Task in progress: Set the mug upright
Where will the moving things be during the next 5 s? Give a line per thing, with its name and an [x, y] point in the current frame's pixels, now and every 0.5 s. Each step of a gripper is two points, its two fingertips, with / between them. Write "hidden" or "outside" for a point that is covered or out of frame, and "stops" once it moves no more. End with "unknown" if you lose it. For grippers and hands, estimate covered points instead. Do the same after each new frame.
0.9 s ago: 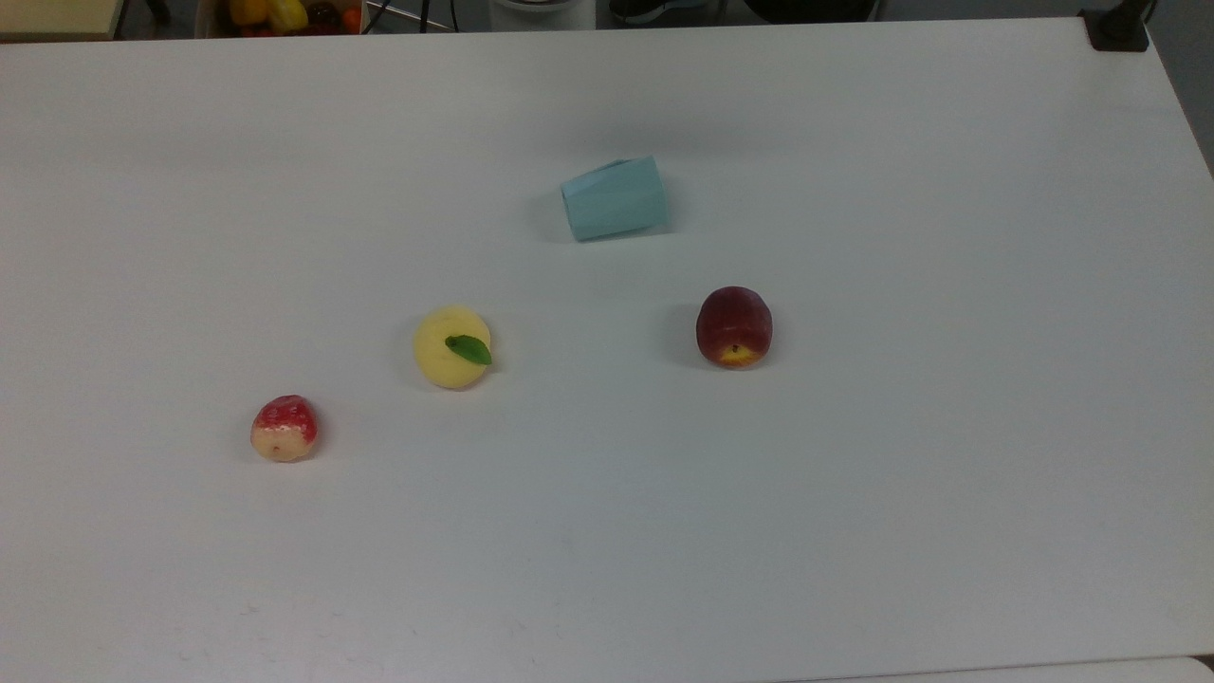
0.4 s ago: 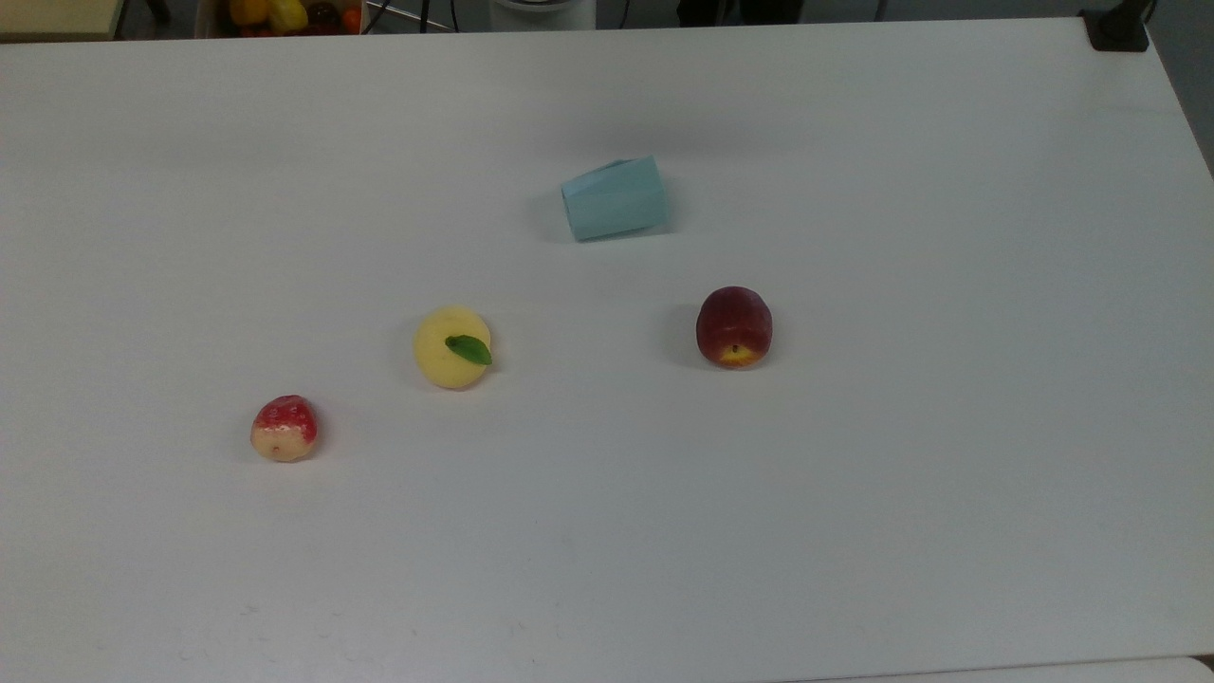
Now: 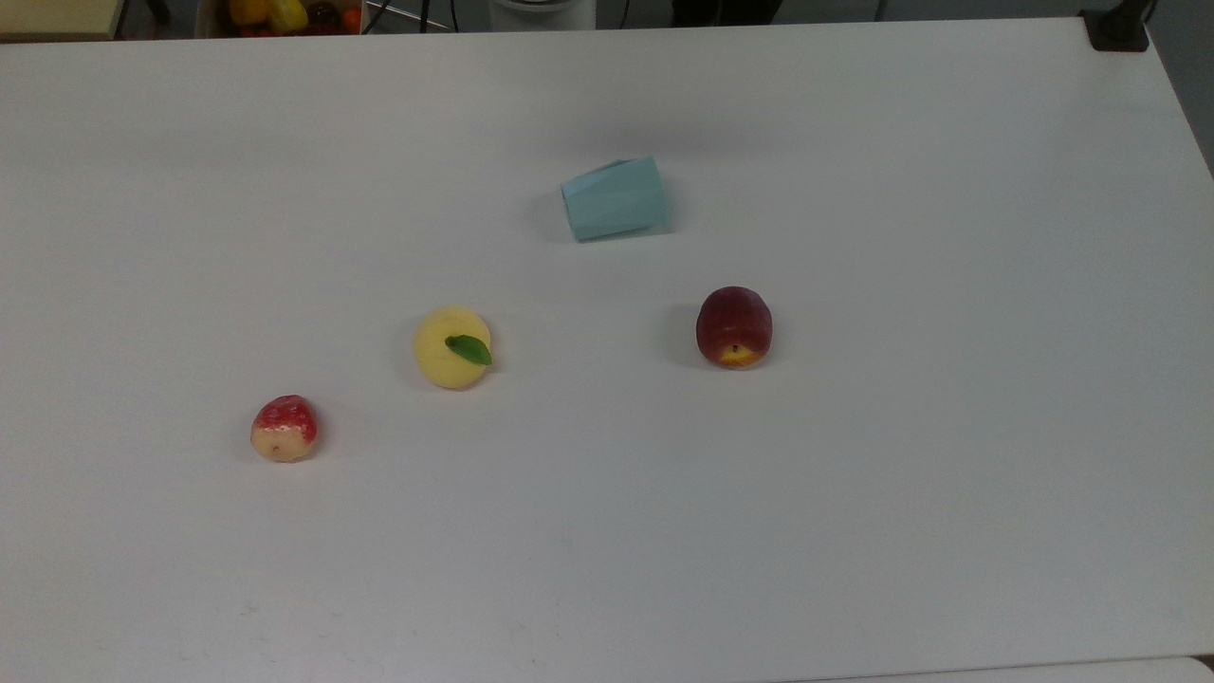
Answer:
light blue hexagonal mug: [615, 199] [615, 199] [615, 199] [615, 199] [615, 199] [615, 199] [615, 199] [614, 199] [609, 199] [615, 192] [593, 175]
black two-finger gripper: outside outside outside outside [667, 49]/[754, 63] [654, 109]/[723, 136] [625, 153]/[682, 189] [595, 176]/[641, 207] [583, 183]/[604, 199] [581, 182]/[592, 190] [552, 180]/[564, 184]

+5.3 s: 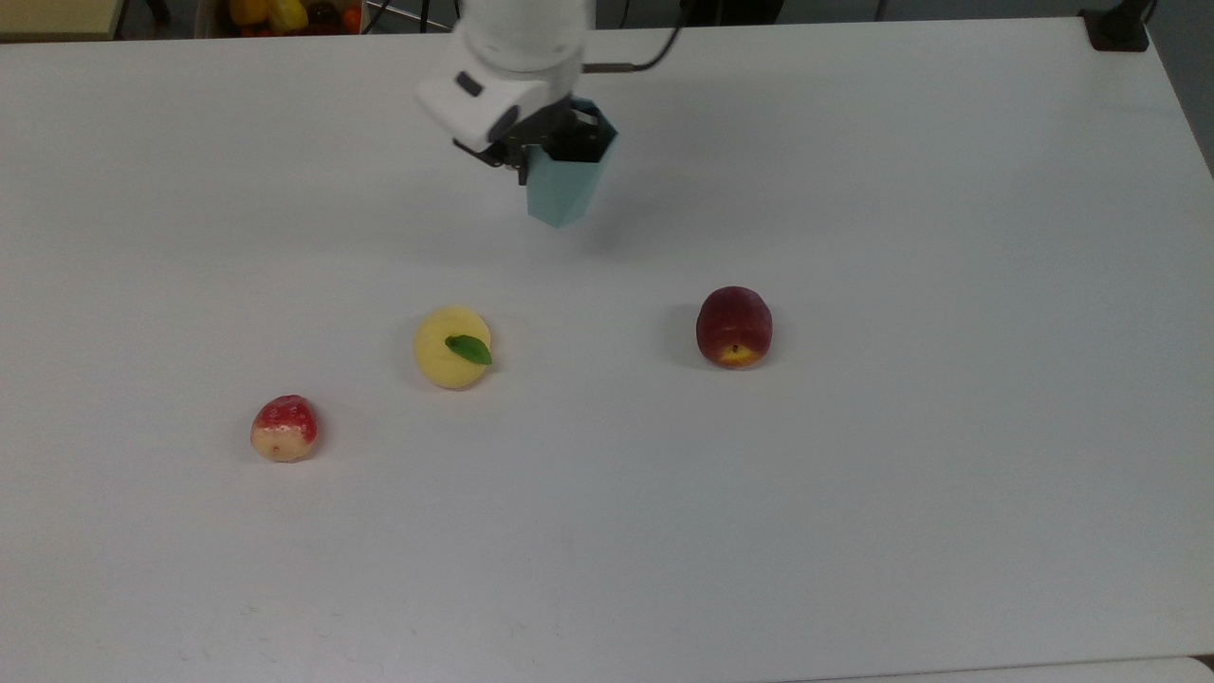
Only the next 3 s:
light blue hexagonal mug: [567, 165] [507, 165] [498, 210] [501, 224] stops
black two-finger gripper: [522, 182]/[535, 182] [473, 198]/[485, 193] [465, 235]/[478, 229] [455, 240]/[486, 231] [430, 234]/[524, 210] [488, 124]/[592, 111] outside

